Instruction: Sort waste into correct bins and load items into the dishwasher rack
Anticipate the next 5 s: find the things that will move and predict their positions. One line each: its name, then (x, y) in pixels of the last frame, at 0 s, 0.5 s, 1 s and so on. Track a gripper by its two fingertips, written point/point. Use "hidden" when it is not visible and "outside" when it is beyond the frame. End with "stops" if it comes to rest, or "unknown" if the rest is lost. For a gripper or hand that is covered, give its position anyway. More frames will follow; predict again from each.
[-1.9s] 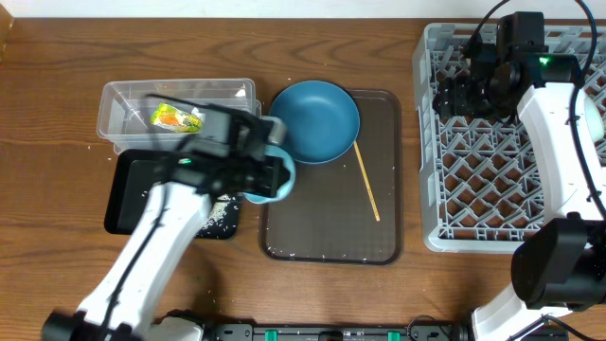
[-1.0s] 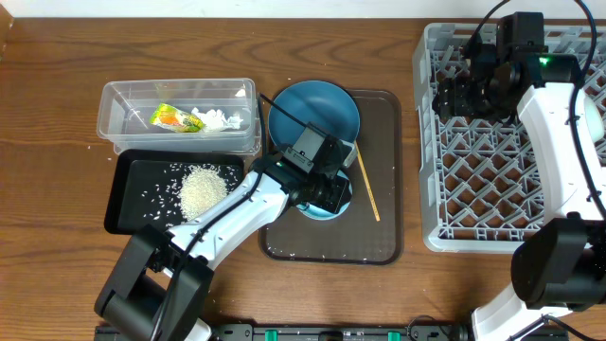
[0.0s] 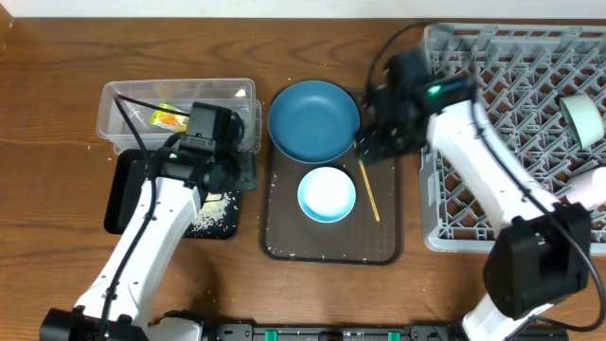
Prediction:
small light blue bowl: (327, 194) (327, 194) (332, 186) (351, 160) (453, 70) (572, 45) (546, 79) (520, 95) (503, 105) (500, 105) (498, 106)
robot's right gripper: (356, 159)/(386, 149) (337, 195)/(359, 187) (351, 188)/(351, 188) (384, 142)/(384, 142) (501, 55)/(501, 55) (596, 46)/(596, 46) (559, 75)/(559, 75) (522, 89)/(527, 87) (481, 97)/(504, 92) (400, 89)/(426, 82) (355, 112)/(365, 111)

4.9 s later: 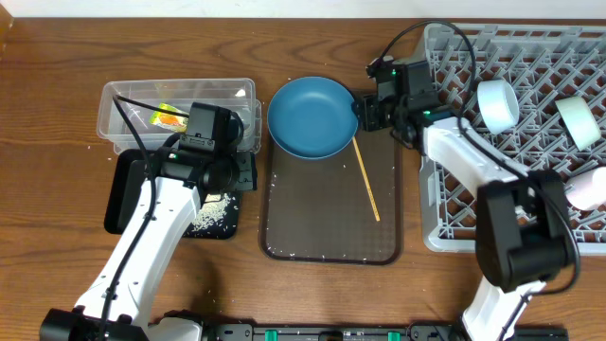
dark blue plate: (313, 117) (317, 128) (328, 108) (409, 39) (537, 25) (589, 41) (575, 50) (558, 57) (554, 59) stops
robot's right gripper: (354, 107)/(370, 104) (360, 115)/(360, 115) (376, 87)/(376, 87) (473, 19)/(473, 19) outside outside (604, 40)/(604, 40) (564, 49)/(574, 46) (547, 59)/(578, 53) (514, 49)/(554, 42) (415, 100)/(448, 93)

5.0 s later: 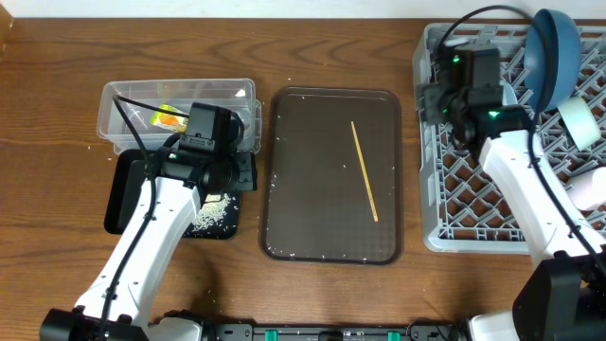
wooden chopstick: (364, 171) (364, 171) (364, 171) (364, 171) (364, 168) (403, 156) (452, 141) (446, 151) (441, 159) stops
robot's left gripper: (235, 174)/(256, 173) (235, 174)/(256, 173) (235, 174)/(256, 173) (235, 174)/(256, 173) (235, 174)/(256, 173) (235, 174)/(256, 173) (235, 174)/(256, 173) (235, 174)/(256, 173) (235, 174)/(256, 173) (230, 169)/(262, 168) (203, 164)/(239, 163)
robot's right gripper: (415, 100)/(448, 93) (368, 145)/(397, 139) (354, 183)/(379, 178) (364, 188)/(368, 187) (366, 187)/(366, 187) (418, 148)/(418, 148) (453, 155)/(453, 155) (442, 165)/(449, 165) (441, 156)/(450, 156) (433, 109)/(475, 113) (466, 125)/(515, 137)

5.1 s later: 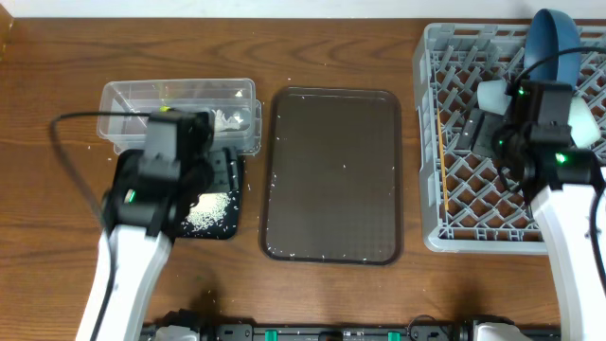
robot's left gripper: (200, 160)/(236, 159) (173, 194)/(220, 195) (170, 197)/(220, 197) stops
robot's right gripper: (468, 123)/(516, 136) (472, 158)/(523, 172) (462, 190)/(512, 205) (460, 199)/(510, 213) (460, 199)/(510, 214) (453, 226)/(501, 240) (458, 220)/(507, 234) (458, 190)/(508, 197) (449, 192)/(499, 193) (442, 196)/(494, 191) (442, 196)/(494, 191)

